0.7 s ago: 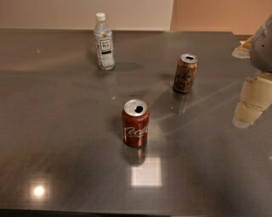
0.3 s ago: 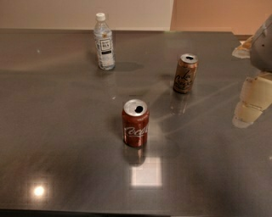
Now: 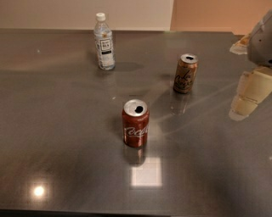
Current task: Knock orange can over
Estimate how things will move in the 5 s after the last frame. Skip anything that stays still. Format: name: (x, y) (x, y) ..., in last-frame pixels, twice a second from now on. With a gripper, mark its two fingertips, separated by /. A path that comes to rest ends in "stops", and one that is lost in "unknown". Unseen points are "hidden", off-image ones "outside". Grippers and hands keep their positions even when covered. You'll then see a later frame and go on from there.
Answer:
robot gripper: (235, 117)/(232, 50) (227, 106)/(225, 45) (218, 98)/(218, 43) (207, 92)/(210, 41) (197, 86)/(202, 40) (192, 85)/(199, 42) (190, 85)/(198, 46) (187, 85)/(195, 49) (186, 84)/(192, 54) (187, 77)/(189, 63) (188, 76)/(191, 61)

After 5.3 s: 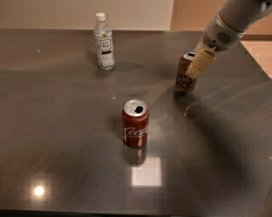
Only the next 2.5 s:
orange LaCroix can: (188, 71) (193, 71) (197, 70) (199, 72) (198, 77) (177, 81)
robot gripper: (190, 75)/(192, 60) (194, 74)/(196, 60) (198, 74)/(199, 60) (201, 75)/(201, 61) (199, 80)/(199, 66) (201, 91)/(196, 57)

